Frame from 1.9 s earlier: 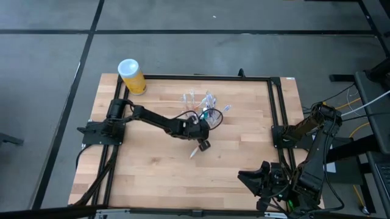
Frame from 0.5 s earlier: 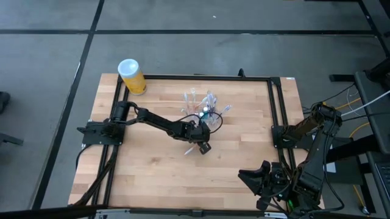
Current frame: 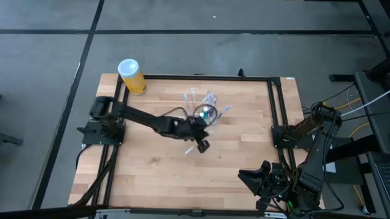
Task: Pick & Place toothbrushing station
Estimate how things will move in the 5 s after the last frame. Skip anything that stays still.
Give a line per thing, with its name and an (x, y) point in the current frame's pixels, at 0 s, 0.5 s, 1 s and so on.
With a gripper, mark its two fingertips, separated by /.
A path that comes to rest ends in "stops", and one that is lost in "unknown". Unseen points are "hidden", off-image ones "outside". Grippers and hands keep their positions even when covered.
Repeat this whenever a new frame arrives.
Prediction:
pink and white toothbrush: (194, 144) (193, 110) (195, 97) (193, 98) (190, 99) (189, 101) (191, 105) stops
robot's left gripper: (208, 135)/(208, 136) (200, 90)/(200, 90) (195, 87)/(195, 87) (197, 84)/(197, 84) (188, 88)/(188, 88) (190, 92)/(191, 92) (194, 95)/(195, 96) (190, 88)/(194, 93) (173, 82)/(175, 89) (150, 69)/(153, 77) (154, 86)/(157, 92)
robot's right gripper: (238, 175)/(239, 171) (237, 177)/(238, 173) (238, 178)/(239, 175) (235, 175)/(236, 173) (231, 173)/(232, 170) (228, 171)/(229, 169) (228, 171)/(229, 168) (230, 173)/(230, 170) (247, 145)/(249, 141) (265, 124)/(265, 120) (263, 128)/(263, 124)

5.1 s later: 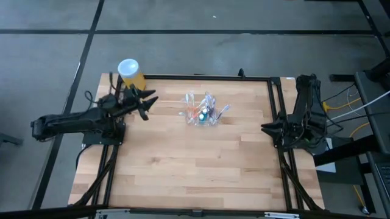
robot's left gripper: (156, 90)/(158, 95) (160, 105)/(161, 112) (159, 110)/(160, 116) (155, 111)/(156, 118) (155, 115)/(156, 122) stops
robot's right gripper: (262, 129)/(262, 125) (261, 130)/(261, 126) (261, 131)/(261, 127) (260, 133)/(260, 129) (261, 139)/(261, 135) (259, 145)/(258, 141) (253, 155)/(251, 151) (247, 152)/(245, 148) (244, 141)/(243, 137) (242, 137)/(241, 133) (240, 132)/(240, 128)

